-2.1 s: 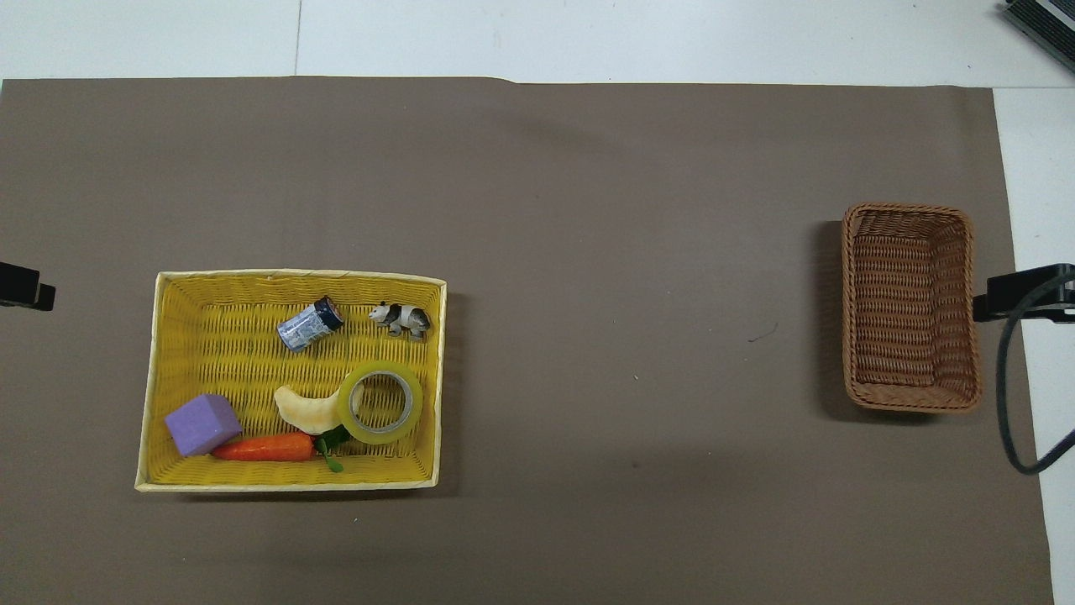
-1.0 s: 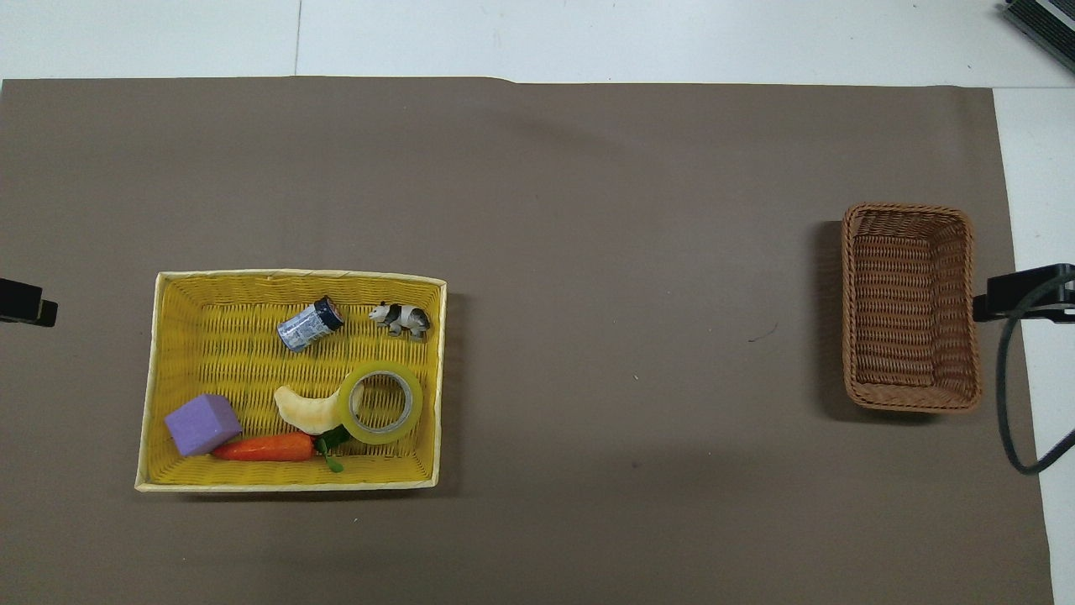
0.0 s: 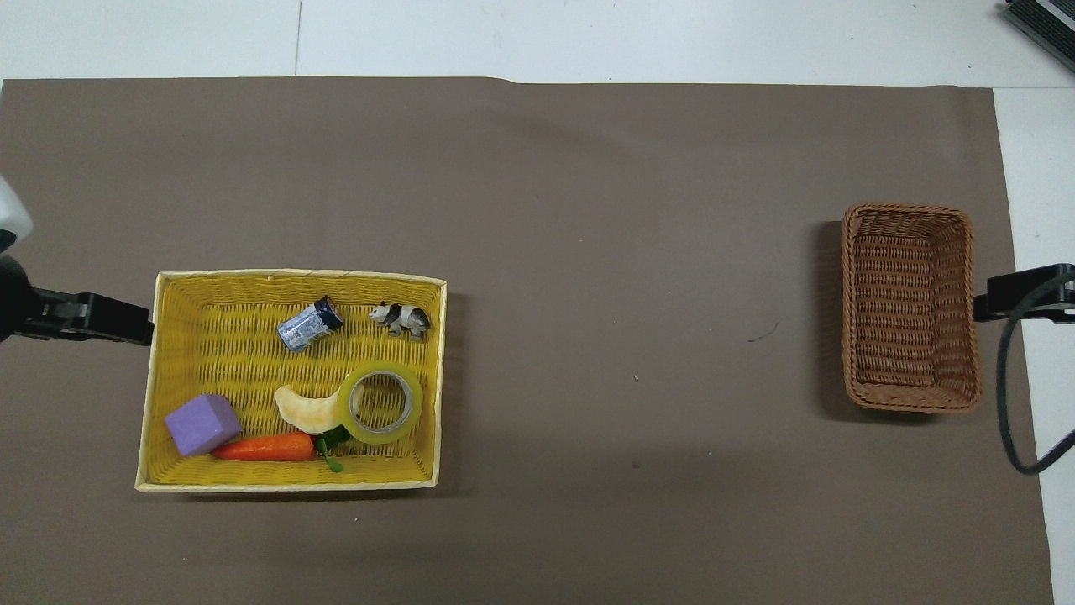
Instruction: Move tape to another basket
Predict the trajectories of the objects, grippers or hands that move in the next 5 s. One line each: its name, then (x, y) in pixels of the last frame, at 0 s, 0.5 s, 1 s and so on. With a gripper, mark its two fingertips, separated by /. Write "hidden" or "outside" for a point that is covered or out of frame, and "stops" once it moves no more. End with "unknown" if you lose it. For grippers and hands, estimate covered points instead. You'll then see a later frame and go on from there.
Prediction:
yellow tape roll: (380, 402) (380, 402) (380, 402) (380, 402) (379, 402) (367, 394) (333, 351) (309, 331) (363, 344) (437, 339) (449, 342)
robot's left gripper: (139, 332)/(43, 327) (285, 352)/(198, 347) (314, 378)/(236, 373) (349, 396)/(279, 389) (365, 402)/(329, 398) (346, 389)/(330, 388) (296, 338)/(278, 338) (261, 327)/(240, 326) (333, 345)/(312, 343) (408, 337)/(389, 337) (420, 344)/(401, 343)
robot's right gripper: outside/(988, 310) outside/(988, 310) outside/(988, 310) outside/(988, 310) outside/(988, 310) outside/(988, 310) outside/(988, 310) outside/(988, 310) (1071, 324)/(967, 314) (861, 297)/(787, 290) (733, 288)/(670, 278)

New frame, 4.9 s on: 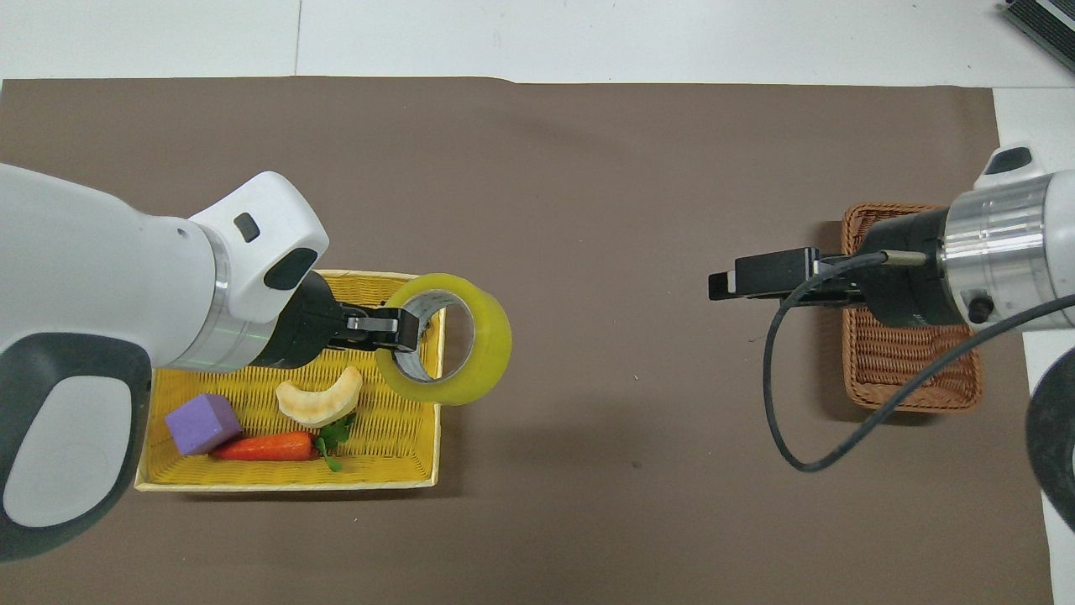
yellow tape roll: (443, 339) (472, 353) (504, 376) (506, 383) (510, 359) (533, 346) (579, 334) (675, 317) (839, 309) (905, 316) (912, 314)
robot's left gripper: (415, 340)/(396, 340) (461, 360)/(441, 359) (473, 375)/(453, 374) (474, 379)/(453, 377) (476, 357)/(456, 356) (500, 343)/(480, 344) (529, 325)/(481, 333) (506, 297)/(427, 327) (359, 283)/(279, 300) (186, 277)/(101, 268) (101, 287)/(6, 271)
robot's right gripper: (756, 292)/(692, 284) (614, 299)/(545, 286) (617, 316)/(549, 310) (614, 325)/(546, 326) (612, 336)/(544, 342) (607, 351)/(552, 356) (609, 346)/(606, 346) (685, 334)/(681, 334) (875, 323)/(873, 322) (951, 330)/(949, 329) (935, 323)/(934, 323)

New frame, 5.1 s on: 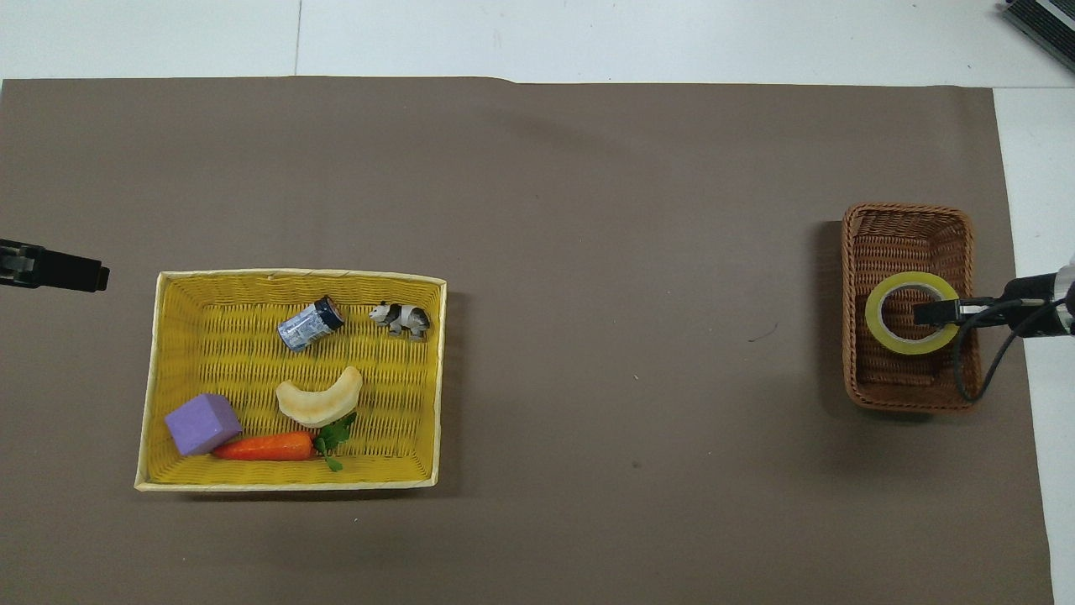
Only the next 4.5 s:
robot's left gripper: (97, 275)/(1, 262) (100, 263)/(5, 257) (88, 282)/outside (82, 277)/outside stops
robot's right gripper: (938, 320)/(936, 320) (961, 306)/(933, 306) (1014, 248)/(954, 250) (992, 265)/(911, 256) outside/(986, 293) (1073, 330)/(973, 310) (1067, 326)/(966, 316) (1048, 326)/(945, 323) (1062, 324)/(958, 320) (1064, 317)/(960, 313)

